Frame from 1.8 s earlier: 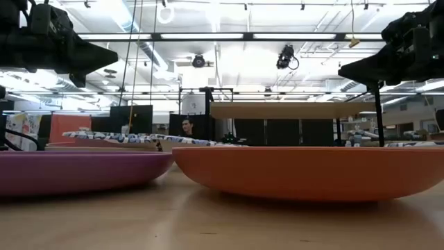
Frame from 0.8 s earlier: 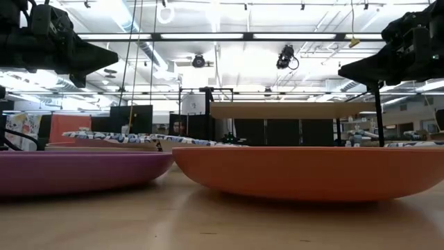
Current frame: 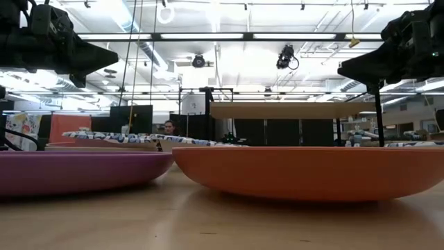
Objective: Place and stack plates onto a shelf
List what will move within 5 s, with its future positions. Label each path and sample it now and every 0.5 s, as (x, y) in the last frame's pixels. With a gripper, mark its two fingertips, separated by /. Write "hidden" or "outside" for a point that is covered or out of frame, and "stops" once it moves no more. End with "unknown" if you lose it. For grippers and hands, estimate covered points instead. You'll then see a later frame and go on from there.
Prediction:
robot's right gripper: (340, 67)/(337, 73) (343, 62)/(334, 77) outside/(340, 32) outside/(330, 5) outside/(326, 30) (357, 63)/(344, 77) (386, 104)/(357, 107) (401, 137)/(362, 135) (418, 161)/(374, 159) (420, 163)/(381, 163) (408, 163)/(391, 162)

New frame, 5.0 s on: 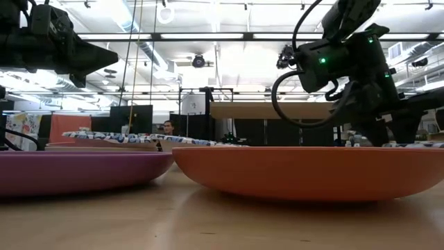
blue-patterned paper bowl: (428, 156) (424, 145) (421, 134) (408, 114) (379, 84) (339, 69) (327, 73) (325, 87) (323, 93) stops
robot's right gripper: (408, 163)/(391, 162) (407, 162)/(396, 162) (396, 141)/(390, 142) (382, 102)/(379, 103) (336, 75)/(335, 76) (328, 62)/(327, 62) (328, 68)/(329, 69) (331, 85)/(331, 85) (331, 94)/(331, 94) stops

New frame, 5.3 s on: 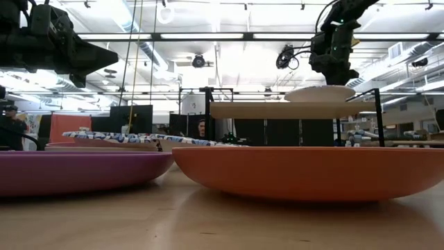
purple plate: (61, 173) (61, 173) (61, 173) (61, 173) (61, 173) (61, 173) (61, 173) (61, 173) (61, 173) (61, 169) (59, 152)
robot's left gripper: (118, 60)/(117, 58) (118, 60)/(117, 58) (118, 57)/(117, 55) (118, 52)/(117, 50) (117, 40)/(116, 38) (117, 39)/(113, 27) (109, 38)/(104, 20) (47, 87)/(49, 71) (32, 127)/(37, 117) (37, 154)/(43, 148) (36, 173)/(42, 170)
robot's right gripper: (328, 94)/(333, 96) (330, 95)/(337, 97) (329, 95)/(337, 97) (328, 71)/(335, 74) (330, 29)/(337, 38) (314, 38)/(317, 51) (293, 37)/(293, 52) (284, 52)/(284, 66) (282, 53)/(281, 67) stops

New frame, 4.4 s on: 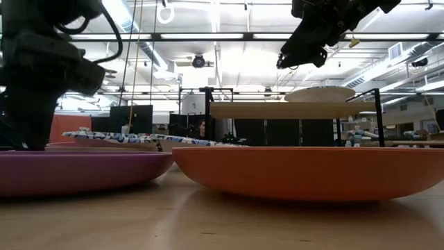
purple plate: (61, 173) (59, 152) (57, 153) (70, 164) (96, 134) (141, 45) (175, 4) (212, 14) (242, 52) (248, 78) (248, 89)
orange plate: (313, 173) (313, 173) (313, 173) (326, 173) (335, 174) (339, 174) stops
robot's left gripper: (35, 149)/(41, 143) (35, 173)/(42, 170) (40, 172)/(44, 171) (60, 165)/(60, 165) (65, 130)/(65, 129) (109, 72)/(109, 71) (163, 33)/(164, 32) (193, 26)/(193, 25) (217, 66)/(217, 66) (222, 88)/(222, 88) (220, 92)/(220, 92)
robot's right gripper: (281, 53)/(281, 66) (282, 53)/(281, 66) (282, 53)/(281, 66) (282, 53)/(281, 66) (282, 53)/(281, 66) (281, 53)/(281, 66) (282, 52)/(281, 66) (282, 49)/(281, 64) (290, 40)/(285, 57) (293, 36)/(287, 53) (293, 36)/(286, 53)

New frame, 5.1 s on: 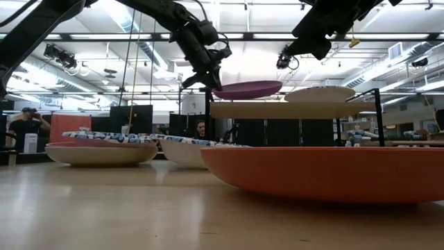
robot's left gripper: (221, 92)/(221, 92) (225, 97)/(226, 97) (222, 99)/(224, 98) (219, 100)/(224, 98) (224, 97)/(230, 93) (219, 67)/(224, 63) (204, 24)/(206, 17) (171, 8)/outside (84, 39)/(73, 25) outside outside

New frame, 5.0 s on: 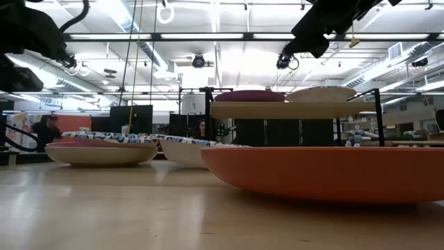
blue-patterned paper bowl: hidden hidden hidden hidden hidden hidden hidden hidden (10, 60) (173, 89) (210, 74)
robot's left gripper: outside outside outside outside outside outside outside outside (13, 77)/(13, 77) (160, 75)/(160, 75) (186, 65)/(186, 65)
robot's right gripper: (293, 35)/(285, 51) (293, 35)/(285, 51) (292, 34)/(285, 51) (292, 34)/(285, 51) (292, 34)/(285, 51) (292, 34)/(285, 51) (292, 34)/(285, 51) (292, 34)/(285, 51) (283, 19)/(276, 39) (275, 6)/(273, 32) (263, 23)/(269, 42)

